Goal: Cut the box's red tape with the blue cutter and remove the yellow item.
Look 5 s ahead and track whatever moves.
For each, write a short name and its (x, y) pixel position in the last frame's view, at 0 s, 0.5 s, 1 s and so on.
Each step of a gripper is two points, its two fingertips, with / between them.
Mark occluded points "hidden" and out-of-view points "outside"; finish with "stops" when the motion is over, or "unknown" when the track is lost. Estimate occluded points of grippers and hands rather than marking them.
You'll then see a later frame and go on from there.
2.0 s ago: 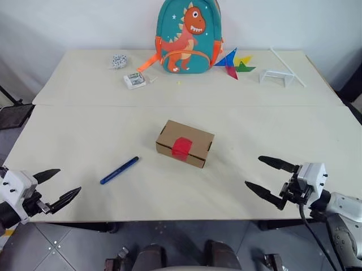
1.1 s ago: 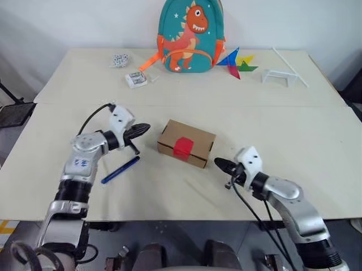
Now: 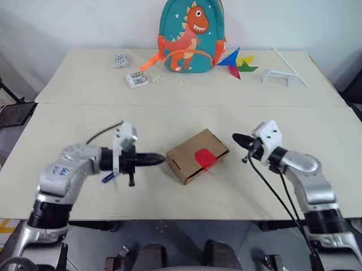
cardboard box with red tape: (197, 156) (197, 156) (197, 158) (199, 158) (199, 158) (199, 158) (199, 158) (199, 158) (199, 158) (199, 158) (204, 160)
blue cutter: (120, 170) (120, 170) (120, 170) hidden hidden (119, 173) (121, 172) (122, 171) (122, 172) (128, 177) (177, 204)
left gripper: (166, 158)/(165, 160) (175, 144)/(175, 146) (181, 163)/(180, 164) (188, 171)/(188, 173) (162, 163)/(163, 168) (119, 157)/(126, 168) (93, 167)/(105, 183) (113, 164)/(129, 180) (117, 172)/(124, 180) (124, 178)/(126, 182) (173, 201)/(173, 207)
right gripper: (233, 135)/(232, 137) (216, 168)/(215, 171) (214, 151)/(214, 154) (209, 141)/(209, 143) (221, 138)/(221, 143) (235, 139)/(235, 155) (227, 149)/(232, 186) (225, 149)/(230, 192) (224, 150)/(227, 191) (230, 148)/(232, 189) (252, 186)/(252, 219)

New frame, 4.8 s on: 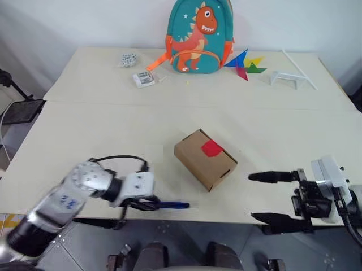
blue cutter: (163, 205) (198, 204) (201, 203) (198, 203) (198, 203) (199, 203) (201, 199) (205, 191) (208, 183) (211, 174) (212, 173)
left gripper: (159, 202)/(159, 208) (194, 201)/(195, 207) (195, 201)/(195, 206) (191, 201)/(191, 206) (191, 201)/(191, 206) (191, 201)/(191, 206) (195, 197)/(194, 202) (200, 189)/(199, 194) (206, 180)/(204, 185) (211, 171)/(208, 177) (211, 170)/(209, 175)
right gripper: (248, 177)/(251, 214) (257, 200)/(255, 228) (219, 196)/(219, 200) (213, 198)/(213, 201) (207, 199)/(207, 202) (196, 199)/(196, 203) (214, 208)/(214, 214) (217, 200)/(217, 205) (215, 187)/(215, 191) (212, 174)/(212, 177) (208, 173)/(208, 176)

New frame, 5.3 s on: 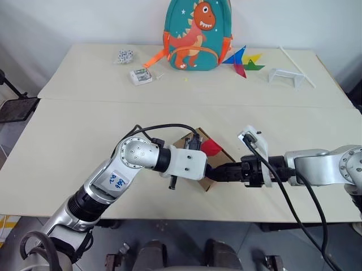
blue cutter: (213, 172) (212, 171) (211, 171) (211, 170) (211, 169) (211, 169) (211, 167) (222, 156) (242, 143) (254, 133) (234, 136)
left gripper: (212, 169)/(209, 174) (211, 168)/(209, 174) (209, 168)/(207, 173) (209, 167)/(207, 173) (209, 166)/(207, 172) (209, 164)/(207, 172) (198, 155)/(196, 177) (153, 155)/(154, 180) (176, 147)/(176, 160) (194, 143)/(194, 145) (196, 147)/(196, 149)
right gripper: (207, 172)/(207, 176) (207, 172)/(207, 175) (206, 172)/(206, 175) (206, 170)/(206, 173) (206, 168)/(206, 171) (206, 167)/(206, 170) (208, 166)/(208, 168) (224, 155)/(224, 158) (243, 142)/(243, 145) (254, 132)/(253, 134) (234, 134)/(233, 137)

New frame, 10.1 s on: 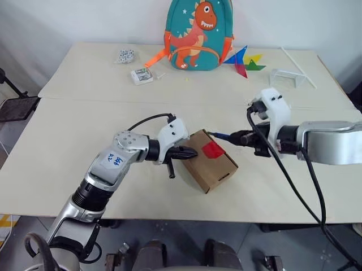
cardboard box with red tape: (206, 161) (206, 161) (206, 161) (208, 162) (209, 163) (209, 162) (208, 162) (206, 161) (202, 161) (203, 161) (200, 165)
blue cutter: (229, 138) (228, 143) (227, 146) (233, 151) (242, 154) (264, 142) (283, 135) (290, 148) (289, 156) stops
left gripper: (198, 152)/(197, 155) (199, 153)/(198, 155) (201, 154)/(201, 157) (205, 156)/(204, 158) (207, 156)/(207, 159) (207, 156)/(206, 159) (206, 156)/(205, 158) (201, 153)/(200, 155) (179, 148)/(179, 151) (174, 164)/(174, 166) (179, 164)/(178, 166)
right gripper: (228, 137)/(228, 139) (228, 142)/(227, 145) (227, 145)/(227, 148) (234, 150)/(233, 153) (244, 153)/(244, 156) (266, 141)/(265, 144) (284, 135)/(283, 138) (305, 142)/(294, 146) (308, 140)/(292, 149) (245, 152)/(242, 156) (222, 171)/(222, 173)

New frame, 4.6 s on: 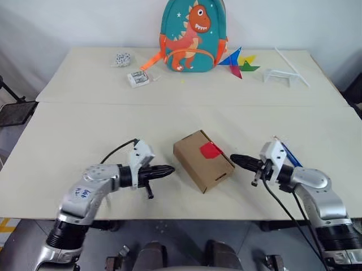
left gripper: (175, 168)/(175, 171) (179, 163)/(179, 165) (162, 165)/(161, 167) (182, 154)/(181, 155) (190, 154)/(189, 157) (191, 156)/(191, 158) (192, 156)/(192, 159) (195, 158)/(195, 160) stops
right gripper: (230, 156)/(230, 158) (219, 175)/(219, 177) (235, 169)/(235, 172) (226, 163)/(226, 165) (216, 161)/(216, 163) (215, 161)/(215, 164) (219, 161)/(219, 164) (215, 161)/(215, 163) (230, 167)/(230, 169) (230, 157)/(230, 159) (227, 155)/(227, 156)

